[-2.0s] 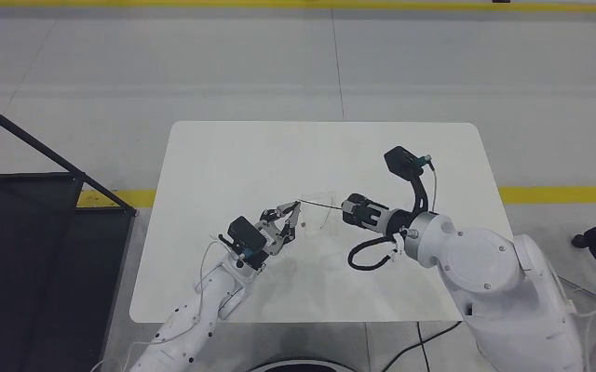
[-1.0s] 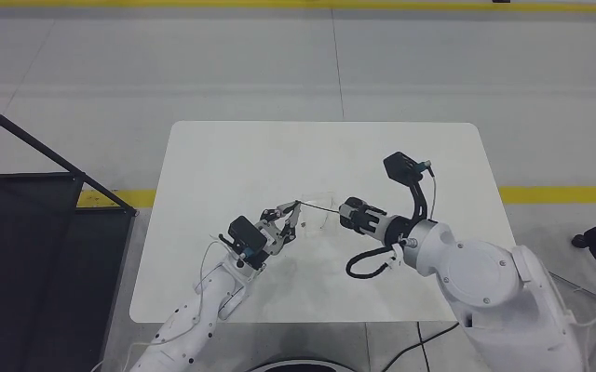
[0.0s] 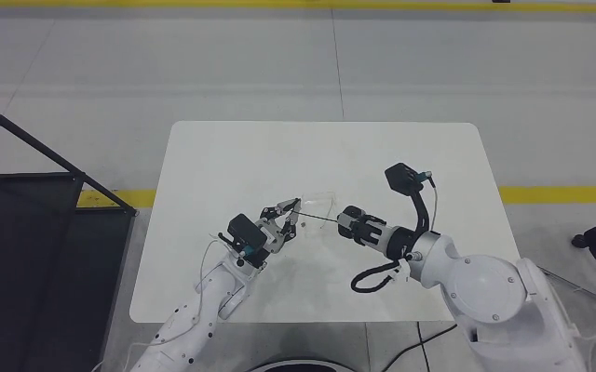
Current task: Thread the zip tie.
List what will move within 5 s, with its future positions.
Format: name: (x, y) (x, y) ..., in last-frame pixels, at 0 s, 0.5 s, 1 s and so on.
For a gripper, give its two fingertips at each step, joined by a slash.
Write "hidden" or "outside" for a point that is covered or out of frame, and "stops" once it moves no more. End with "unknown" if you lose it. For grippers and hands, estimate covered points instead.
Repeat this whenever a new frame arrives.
black zip tie: (318, 218) (320, 215) (323, 211) (325, 208) stops
robot's right gripper: (338, 216)/(339, 216) (347, 204)/(347, 204) (349, 207)/(349, 207) (346, 207)/(346, 207) stops

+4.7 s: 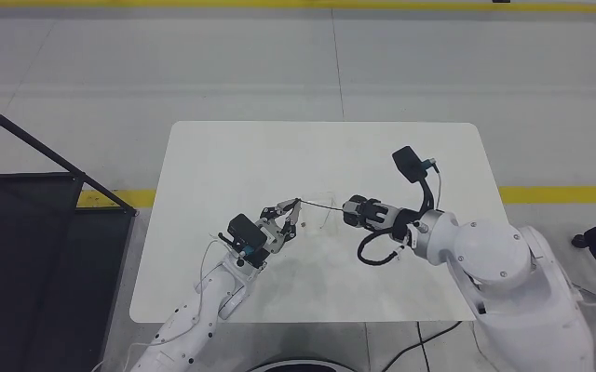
robot's right gripper: (344, 205)/(344, 205) (341, 204)/(341, 204) (339, 202)/(340, 203) (337, 201)/(337, 201) stops

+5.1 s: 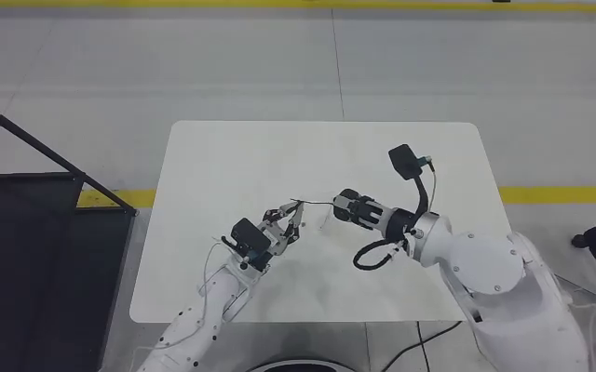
black zip tie: (314, 203) (313, 205) (312, 206) (306, 204) (300, 201) (298, 200) (299, 200) (301, 200) stops
robot's left gripper: (302, 199)/(302, 200) (303, 202)/(304, 203) (306, 204)/(306, 204) (307, 205)/(308, 206) (300, 198)/(300, 198) (296, 194)/(296, 195) (295, 189)/(296, 189) (299, 191)/(299, 191) (298, 190)/(298, 190) (301, 190)/(301, 190) (303, 189)/(304, 189)
robot's right gripper: (335, 199)/(335, 199) (329, 199)/(329, 199) (326, 199)/(327, 199) (324, 201)/(324, 201) (320, 205)/(341, 207) (343, 205)/(368, 211) (344, 220)/(353, 216) (342, 215)/(352, 210) (322, 211)/(333, 204) (311, 213)/(320, 208) (309, 213)/(315, 210)

